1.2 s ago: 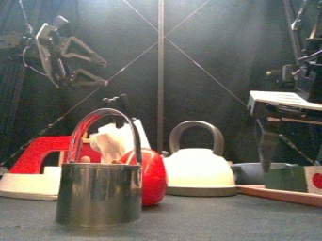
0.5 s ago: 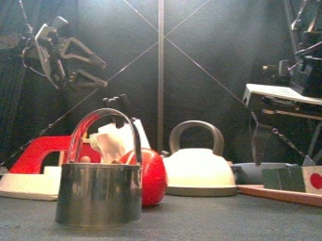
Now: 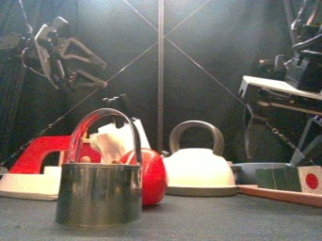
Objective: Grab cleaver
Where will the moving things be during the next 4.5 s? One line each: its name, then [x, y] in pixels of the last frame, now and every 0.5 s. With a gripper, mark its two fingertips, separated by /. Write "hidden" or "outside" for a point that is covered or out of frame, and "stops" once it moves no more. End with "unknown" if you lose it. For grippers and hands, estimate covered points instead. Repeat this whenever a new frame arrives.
left gripper: [105, 66]/[107, 85] [108, 65]/[108, 84] [111, 65]/[109, 83] [107, 70]/[102, 83] [103, 75]/[93, 84] [106, 77]/[93, 88] [107, 88]/[91, 98] [109, 96]/[93, 104] [109, 101]/[97, 108] [110, 106]/[100, 111]
right gripper: [250, 158]/[292, 166] [229, 124]/[261, 134] [206, 96]/[227, 106] [186, 96]/[204, 109] [184, 103]/[200, 112] [178, 110]/[184, 115] [169, 120]/[170, 121] [162, 125]/[163, 126] [161, 126]/[163, 127] [160, 127]/[162, 128]

